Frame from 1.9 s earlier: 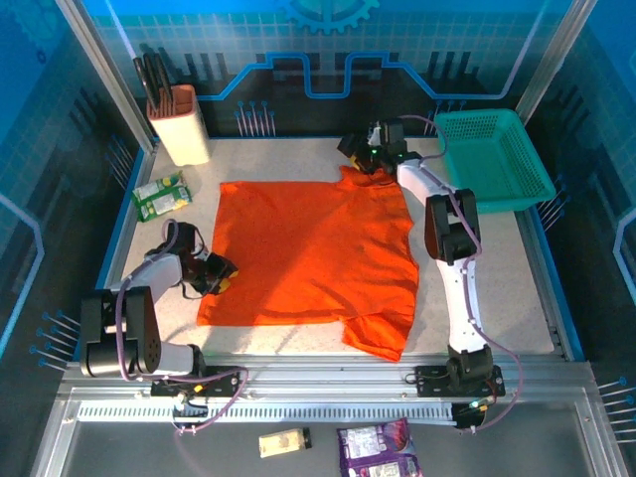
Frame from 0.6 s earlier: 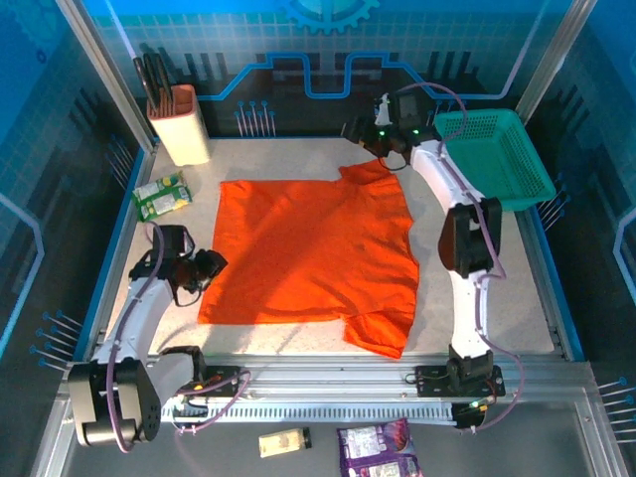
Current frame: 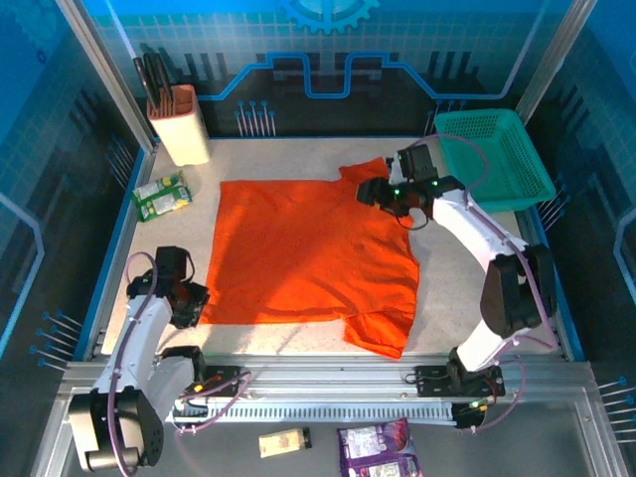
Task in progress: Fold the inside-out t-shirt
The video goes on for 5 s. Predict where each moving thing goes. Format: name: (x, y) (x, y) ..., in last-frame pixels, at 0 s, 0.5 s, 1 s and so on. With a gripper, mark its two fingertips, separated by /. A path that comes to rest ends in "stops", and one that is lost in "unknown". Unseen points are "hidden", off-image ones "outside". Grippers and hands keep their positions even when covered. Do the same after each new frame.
orange t-shirt: (319, 254) (319, 254) (319, 254) (317, 256) (317, 256) (317, 256) (319, 255) (318, 247) (316, 238) stops
robot's left gripper: (197, 315)/(203, 305) (201, 329)/(207, 319) (204, 326)/(207, 319) (205, 324)/(206, 322) (205, 323)/(206, 322) (204, 322)/(205, 322) (202, 316)/(203, 316) (205, 282)/(205, 282) (208, 266)/(208, 266) (208, 259)/(211, 257) (207, 252)/(212, 246)
robot's right gripper: (359, 197)/(376, 204) (369, 230)/(388, 236) (376, 249)/(397, 254) (392, 317)/(410, 321) (395, 352)/(411, 357) (397, 353)/(398, 354) (403, 338)/(404, 338) (395, 275)/(396, 275) (393, 244)/(393, 244) (390, 234)/(391, 235) (398, 232)/(399, 232)

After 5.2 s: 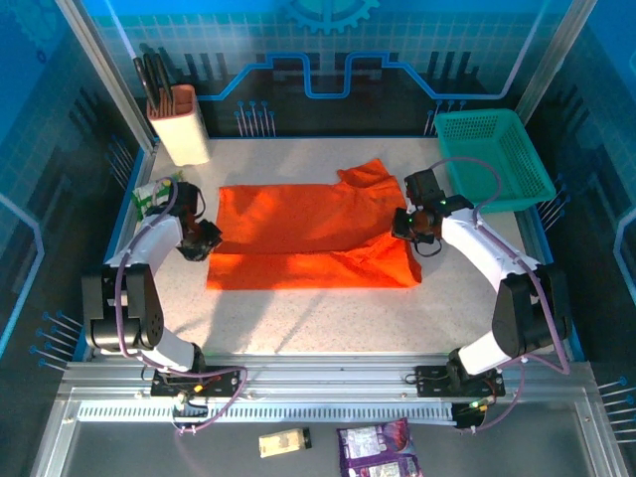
robot's left gripper: (211, 251)/(216, 246) (232, 268)/(236, 264) (230, 282)/(235, 279) (230, 281)/(235, 277) (231, 280)/(236, 276) (231, 280)/(236, 276) (253, 261)/(258, 258) (325, 239)/(333, 238) (346, 239)/(356, 240) (352, 238)/(353, 238) (340, 243)/(340, 243)
robot's right gripper: (397, 231)/(402, 233) (386, 240)/(401, 244) (392, 262)/(411, 272) (384, 249)/(402, 257) (352, 256)/(368, 266) (339, 217)/(351, 225) (364, 231)/(378, 237) (393, 230)/(403, 231) (388, 228)/(397, 228) (393, 225)/(394, 225) (389, 217)/(390, 217)

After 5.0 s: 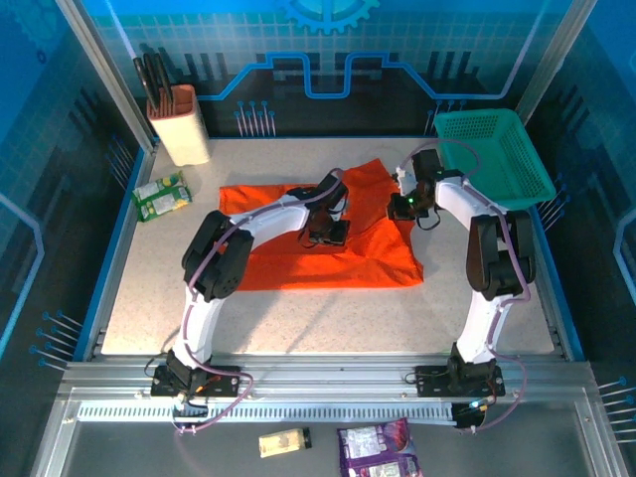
orange t-shirt: (319, 235) (319, 235) (319, 235) (320, 235) (322, 235) (327, 236) (327, 236) (329, 246) (324, 257) (323, 261) (323, 265)
robot's left gripper: (340, 243)/(340, 243) (335, 238)/(339, 238) (328, 230)/(335, 231) (305, 239)/(313, 238) (252, 257)/(259, 254) (229, 273)/(235, 267) (227, 282)/(233, 276) (224, 290)/(231, 281) (221, 291)/(229, 282) (232, 280)/(240, 272) (227, 290)/(235, 283)
robot's right gripper: (389, 217)/(390, 217) (384, 216)/(392, 216) (389, 235)/(401, 242) (387, 247)/(399, 256) (396, 251)/(410, 260) (408, 276)/(424, 288) (398, 259)/(414, 270) (408, 275)/(422, 288) (404, 273)/(419, 286) (394, 268)/(408, 279) (398, 280)/(412, 292)

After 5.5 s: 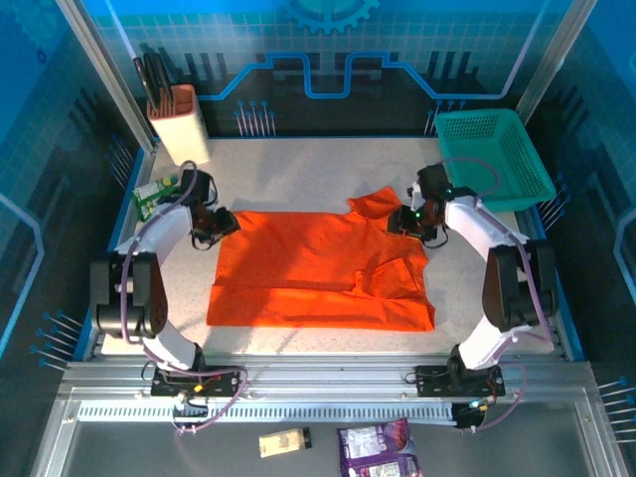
orange t-shirt: (322, 268) (322, 268) (322, 268) (322, 267) (322, 267) (322, 267) (322, 266) (325, 255) (326, 250) (327, 245) (327, 243)
robot's left gripper: (226, 236)/(235, 230) (223, 221)/(231, 219) (223, 219)/(232, 218) (224, 218)/(232, 217) (224, 218)/(233, 217) (226, 211)/(234, 210) (227, 215)/(231, 215) (231, 205)/(231, 205) (231, 175)/(232, 175) (226, 197)/(227, 197) (225, 214)/(225, 214)
robot's right gripper: (391, 230)/(407, 235) (383, 212)/(395, 211) (380, 199)/(393, 197) (380, 197)/(393, 194) (381, 196)/(391, 193) (384, 195)/(388, 194) (385, 194)/(387, 194) (388, 178)/(389, 178) (390, 145)/(390, 145) (402, 173)/(402, 173) (410, 212)/(411, 212)

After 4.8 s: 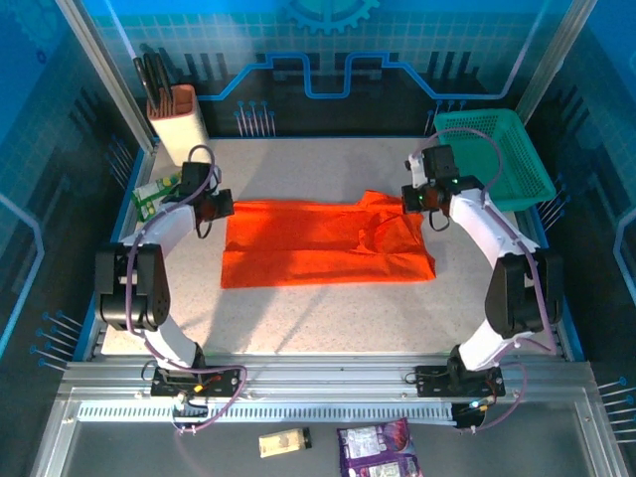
robot's left gripper: (225, 205)/(225, 205) (224, 227)/(228, 226) (218, 232)/(228, 228) (226, 245)/(236, 241) (226, 255)/(237, 251) (232, 248)/(232, 248) (228, 237)/(228, 237) (221, 246)/(229, 244) (235, 221)/(237, 221) (233, 226)/(234, 225) (231, 225)/(232, 224)
robot's right gripper: (408, 200)/(409, 200) (412, 227)/(413, 227) (412, 236)/(423, 236) (382, 233)/(397, 231) (373, 237)/(389, 230) (379, 239)/(379, 239) (378, 246)/(379, 246) (369, 260)/(380, 256) (387, 234)/(400, 233) (396, 219)/(409, 224) (406, 205)/(418, 209)

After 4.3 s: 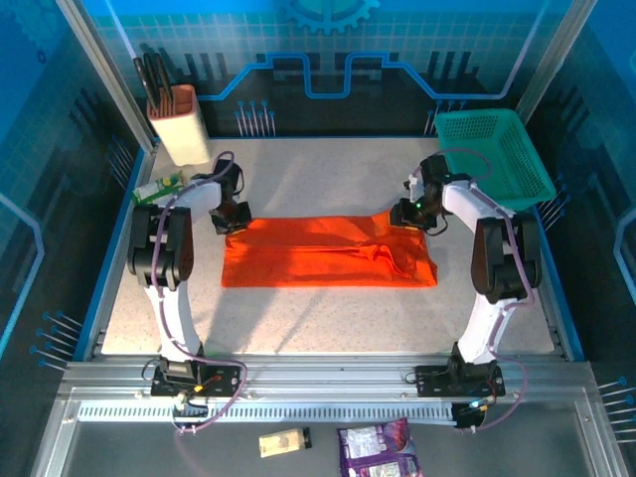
orange t-shirt: (329, 251) (326, 249) (323, 247) (323, 246) (321, 242) stops
robot's left gripper: (240, 230)/(240, 230) (231, 225)/(232, 225) (231, 225)/(232, 224) (231, 224)/(232, 223) (228, 223)/(231, 222) (242, 224)/(246, 222) (232, 251)/(236, 249) (244, 244)/(249, 241) (266, 239)/(271, 236) (256, 246)/(261, 244) (255, 246)/(260, 244)
robot's right gripper: (392, 224)/(405, 227) (400, 216)/(413, 222) (407, 202)/(418, 205) (414, 209)/(414, 209) (414, 208)/(420, 209) (393, 212)/(401, 213) (396, 232)/(406, 235) (391, 226)/(401, 227) (349, 239)/(362, 232) (351, 251)/(360, 244) (353, 250)/(353, 250)

